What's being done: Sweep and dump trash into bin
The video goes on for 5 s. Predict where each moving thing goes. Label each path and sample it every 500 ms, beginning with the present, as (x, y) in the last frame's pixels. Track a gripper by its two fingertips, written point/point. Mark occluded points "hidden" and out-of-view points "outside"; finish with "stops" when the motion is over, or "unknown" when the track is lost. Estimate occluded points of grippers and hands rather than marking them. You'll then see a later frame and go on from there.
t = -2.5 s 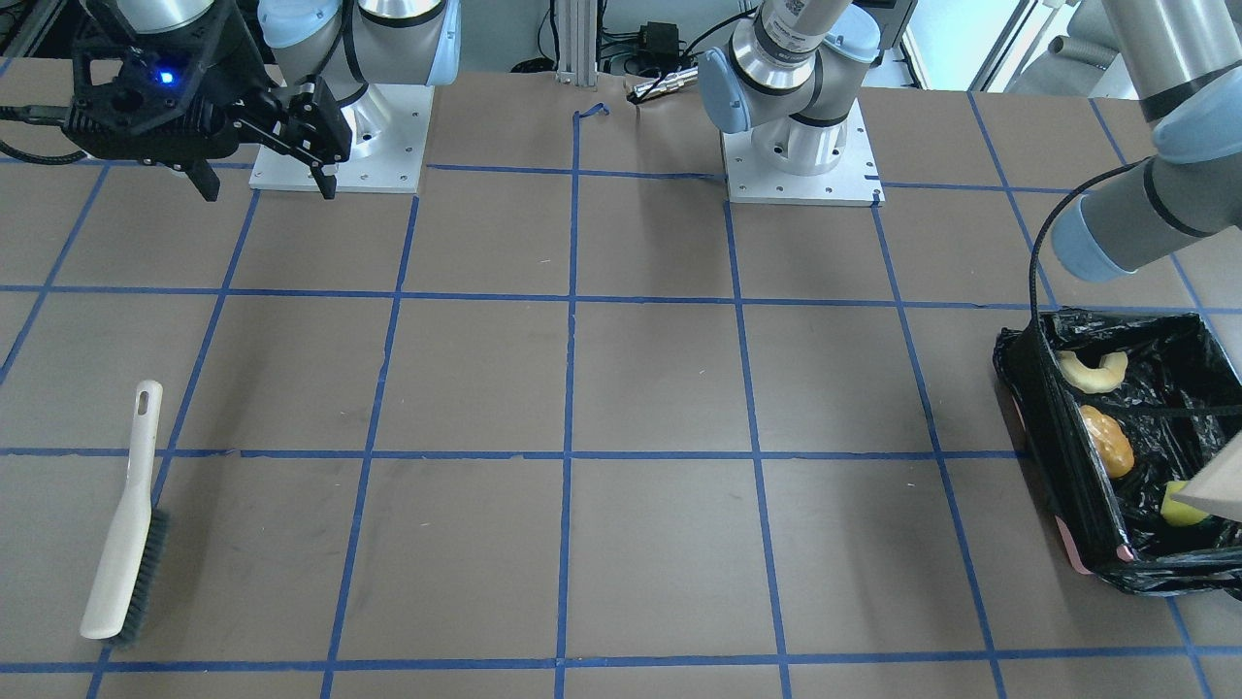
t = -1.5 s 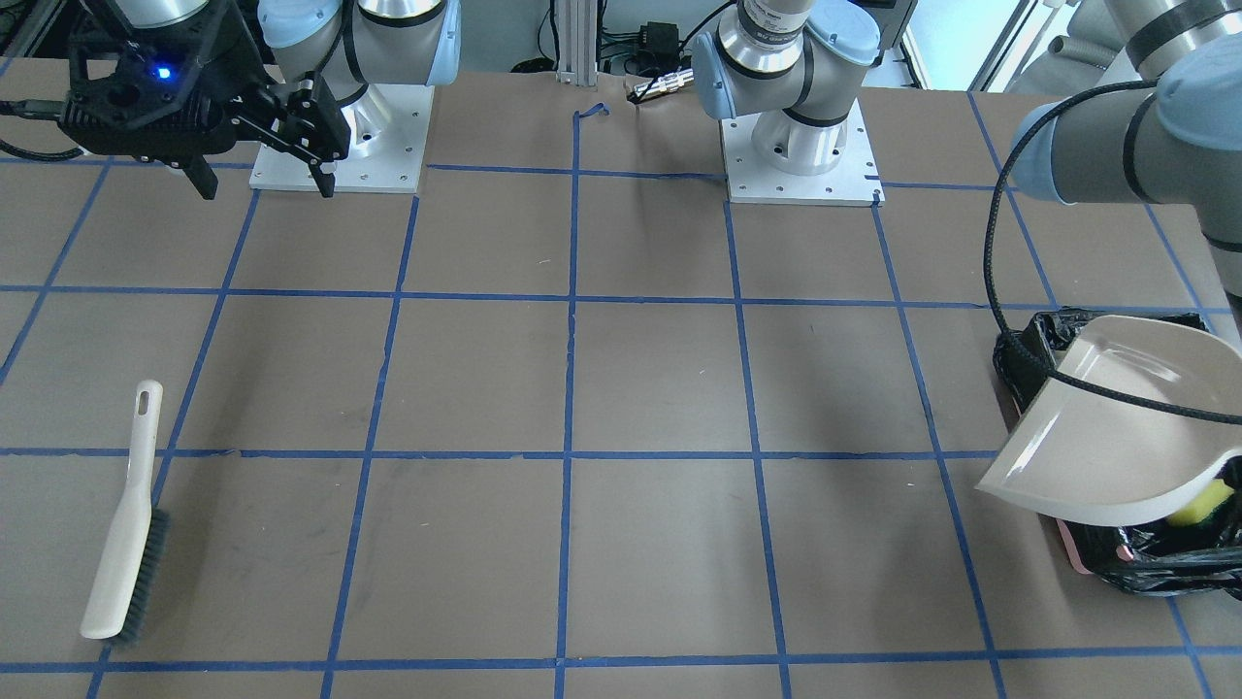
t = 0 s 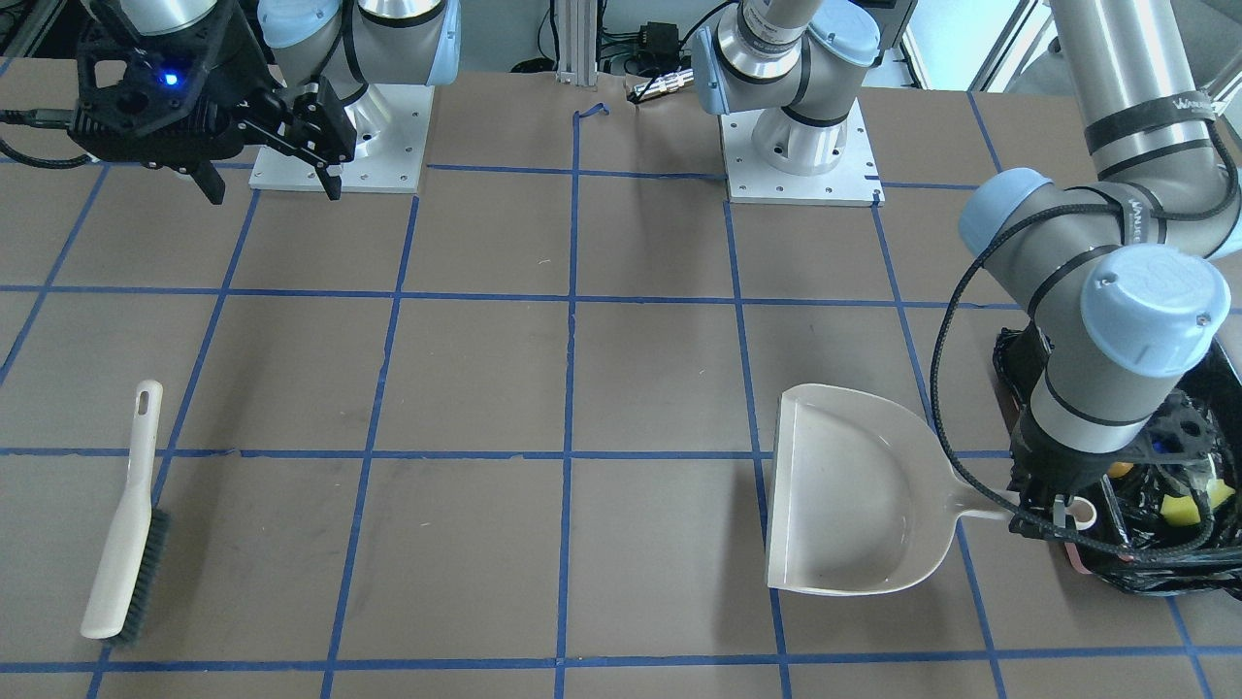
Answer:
white plastic dustpan: (871, 491) (844, 527) (826, 554) (825, 567) (823, 569) stops
robot's left gripper: (1010, 506)/(1015, 534) (978, 530)/(984, 558) (950, 544)/(956, 572) (951, 557)/(956, 585) (947, 559)/(953, 587) stops

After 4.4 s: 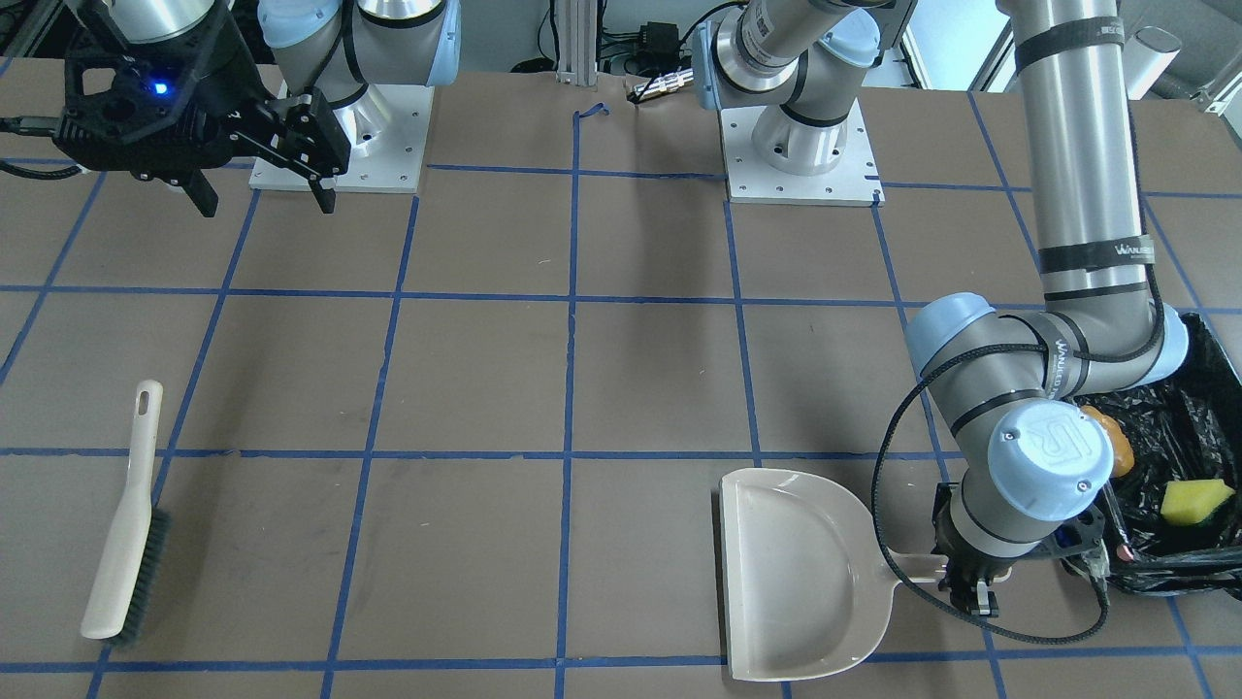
robot's left gripper: (941, 556)/(947, 584) (939, 555)/(947, 583) (944, 553)/(952, 581) (949, 527)/(967, 593) (969, 509)/(980, 580) (1010, 446)/(993, 523) (1018, 385)/(992, 459) (1029, 333)/(960, 385) (965, 303)/(884, 335) (931, 266)/(849, 288) (882, 244)/(794, 257)

